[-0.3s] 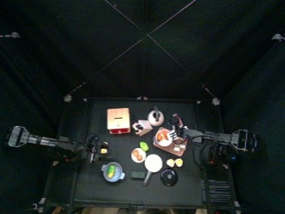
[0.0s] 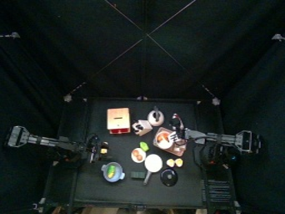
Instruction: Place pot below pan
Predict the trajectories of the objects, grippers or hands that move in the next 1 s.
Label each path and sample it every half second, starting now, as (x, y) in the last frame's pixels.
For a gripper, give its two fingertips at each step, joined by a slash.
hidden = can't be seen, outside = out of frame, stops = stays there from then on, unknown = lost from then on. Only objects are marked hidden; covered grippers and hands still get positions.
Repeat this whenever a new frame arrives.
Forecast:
small white pot: (164, 140) (170, 169) (159, 177)
orange toy food: (163, 138) (168, 166) (159, 174)
white slotted spatula: (171, 138) (179, 164) (168, 173)
right gripper: (171, 137)/(171, 139) (176, 163)/(178, 165) (166, 172)/(167, 174)

